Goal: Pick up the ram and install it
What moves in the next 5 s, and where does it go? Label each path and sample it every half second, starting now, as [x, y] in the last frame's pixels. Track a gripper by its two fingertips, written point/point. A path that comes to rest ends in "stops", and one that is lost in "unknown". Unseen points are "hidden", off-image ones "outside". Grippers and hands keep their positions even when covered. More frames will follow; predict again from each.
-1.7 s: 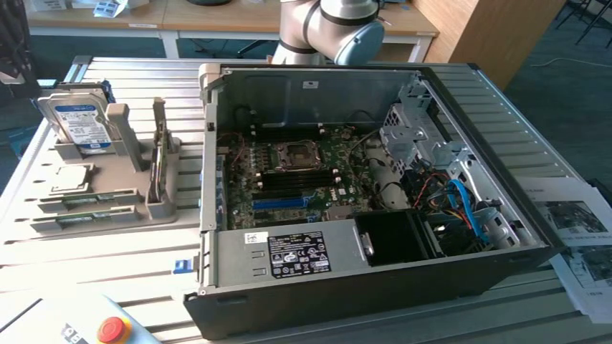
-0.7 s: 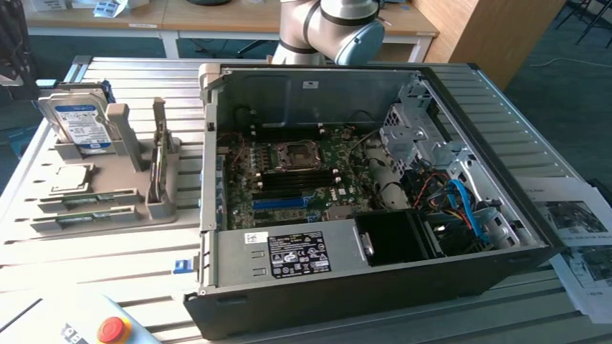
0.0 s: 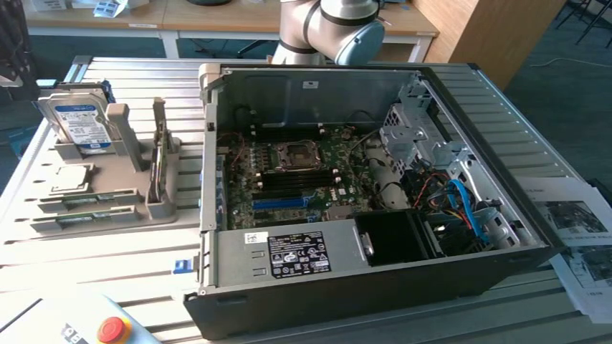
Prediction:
gripper: [30, 97]/[29, 98] [31, 94]/[28, 101] [32, 93]/[28, 102] [31, 94]/[25, 106] [28, 98]/[23, 110] [29, 100]/[23, 111] [31, 106]/[26, 118] [34, 114]/[29, 125] [37, 120]/[32, 132] [41, 127]/[36, 139] [44, 133]/[39, 145]

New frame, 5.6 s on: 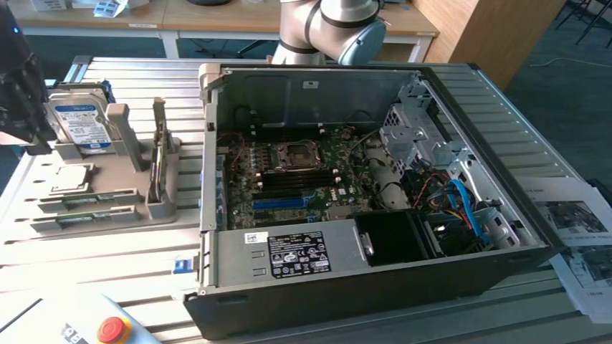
gripper: [47, 140]/[43, 152] [50, 146]/[45, 158] [52, 151]/[48, 163] [55, 157]/[51, 169] [57, 162]/[53, 174] [60, 167]/[56, 179] [62, 172]/[58, 184] [64, 177]/[61, 189] [67, 182]/[63, 194] [69, 186]/[66, 198] [72, 190]/[68, 202]

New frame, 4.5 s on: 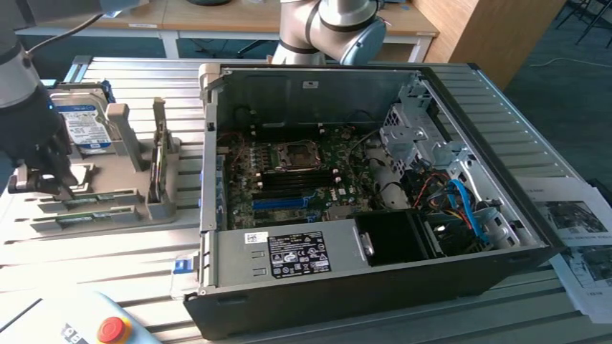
gripper: [69, 186]/[66, 198] [72, 190]/[68, 202] [74, 194]/[71, 206] [77, 199]/[74, 211] [76, 203]/[73, 215] [77, 203]/[74, 215] [85, 203]/[82, 215] [91, 203]/[89, 214] stops

